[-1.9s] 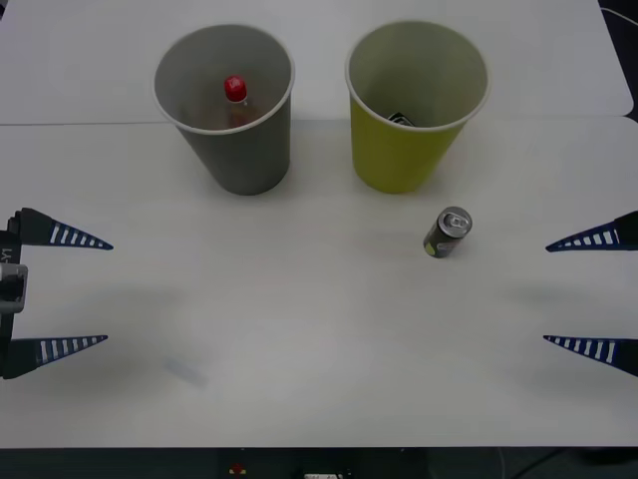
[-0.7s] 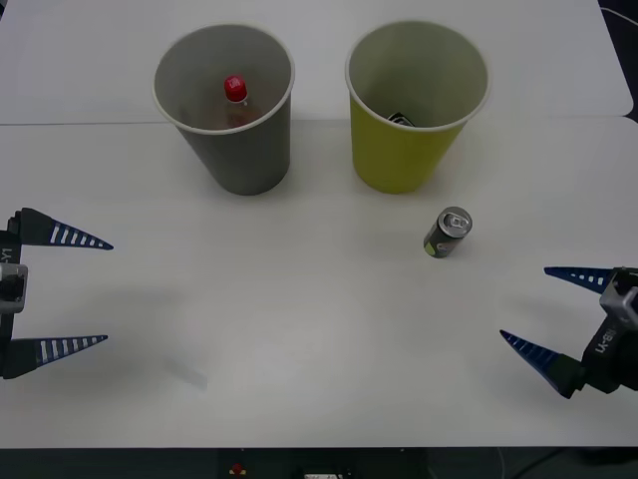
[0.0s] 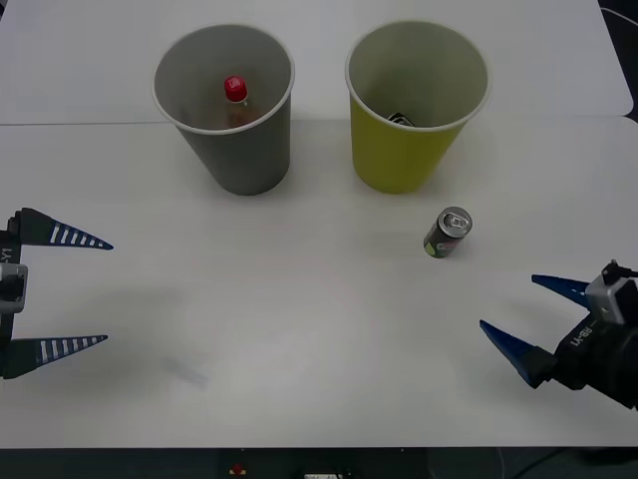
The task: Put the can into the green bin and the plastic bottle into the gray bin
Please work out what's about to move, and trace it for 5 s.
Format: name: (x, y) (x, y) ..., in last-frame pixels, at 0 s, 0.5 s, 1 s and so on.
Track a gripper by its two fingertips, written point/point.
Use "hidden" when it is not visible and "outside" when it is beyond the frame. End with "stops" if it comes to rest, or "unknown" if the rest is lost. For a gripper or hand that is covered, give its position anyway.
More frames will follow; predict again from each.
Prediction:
black and green soda can: (448, 233) (448, 233) (448, 233) (448, 233) (448, 233) (448, 233) (448, 232) (448, 229) (457, 226) (487, 225) (522, 221)
robot's right gripper: (485, 322)/(533, 281) (469, 304)/(523, 277) (454, 288)/(514, 271) (437, 274)/(493, 258) (420, 258)/(476, 243) (410, 238)/(465, 224) (411, 227)/(454, 216) (429, 222)/(434, 221) (441, 224)/(445, 223) (467, 223)/(471, 221) (503, 217)/(507, 214)

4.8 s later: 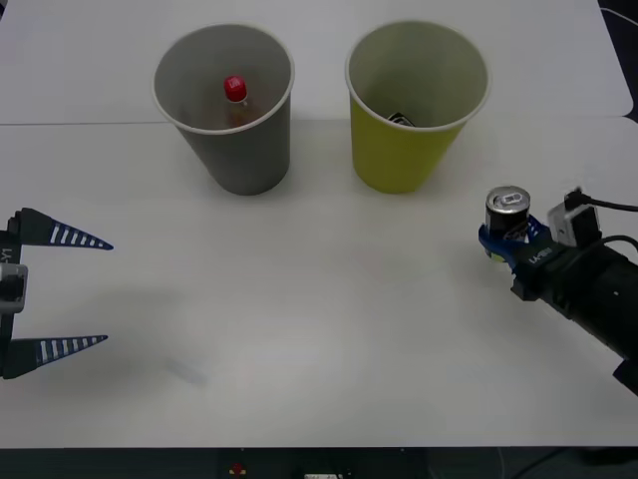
black and green soda can: (505, 224) (533, 201) (552, 169) (547, 127) (528, 76) (491, 41) (451, 43) (418, 89) (416, 100) (416, 106) (416, 106)
robot's right gripper: (490, 219)/(494, 216) (512, 211)/(516, 208) (526, 178)/(530, 176) (535, 131)/(538, 127) (510, 86)/(513, 83) (470, 50)/(473, 47) (432, 53)/(449, 40) (417, 69)/(461, 29) (448, 64)/(490, 23) (513, 114)/(536, 55) (560, 201)/(573, 126)

